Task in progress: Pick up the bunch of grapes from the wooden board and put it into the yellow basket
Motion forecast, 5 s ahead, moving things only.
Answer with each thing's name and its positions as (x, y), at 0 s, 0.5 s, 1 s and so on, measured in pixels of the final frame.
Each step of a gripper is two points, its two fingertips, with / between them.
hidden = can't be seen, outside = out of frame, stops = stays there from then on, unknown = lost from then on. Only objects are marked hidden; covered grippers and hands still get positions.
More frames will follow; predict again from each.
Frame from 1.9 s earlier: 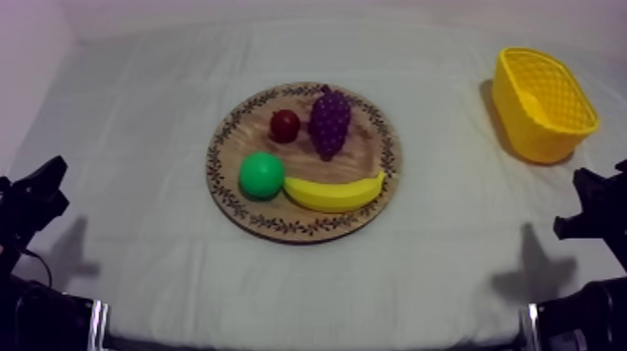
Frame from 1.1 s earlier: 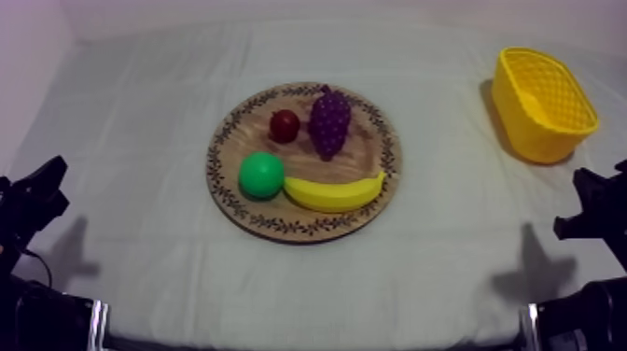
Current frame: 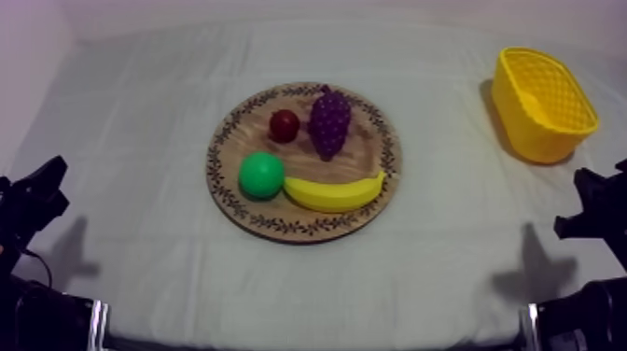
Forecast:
right gripper: (575, 174)/(583, 168) (575, 165)/(583, 160) (546, 106)/(554, 103) (518, 47)/(526, 46) (495, 0)/(503, 0) outside (346, 14)/(354, 13) (332, 42)/(346, 41) (317, 54)/(360, 49) (306, 69)/(371, 62) (306, 103)/(368, 94)

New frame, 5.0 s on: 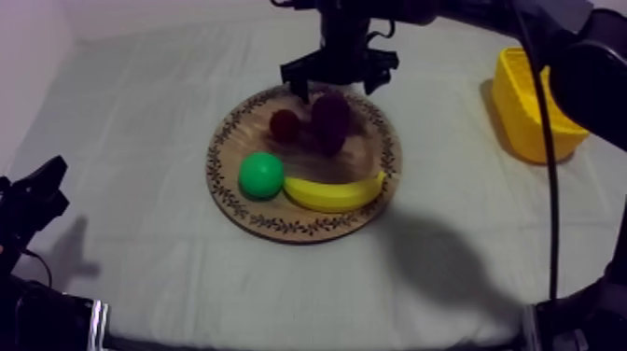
purple bunch of grapes: (330, 123) (331, 122) (341, 110) (398, 69) (483, 14) (543, 22) (560, 67) (551, 94) (538, 115) (537, 120) (538, 121)
right gripper: (306, 103)/(368, 94) (308, 121)/(358, 115) (321, 114)/(362, 109) (379, 71)/(419, 67) (464, 14)/(502, 12) (526, 22)/(561, 23) (544, 64)/(577, 68) (550, 68)/(591, 78) (556, 61)/(608, 78) (587, 63)/(624, 84) (584, 83)/(620, 52)

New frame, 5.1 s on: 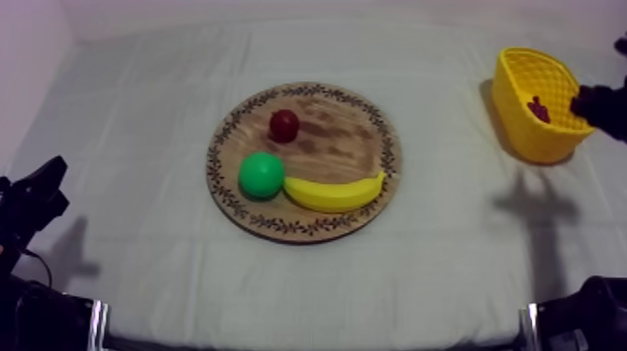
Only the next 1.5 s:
right gripper: (581, 87)/(618, 44) (569, 148)/(583, 140) (576, 166)/(584, 160) (576, 173)/(584, 167)

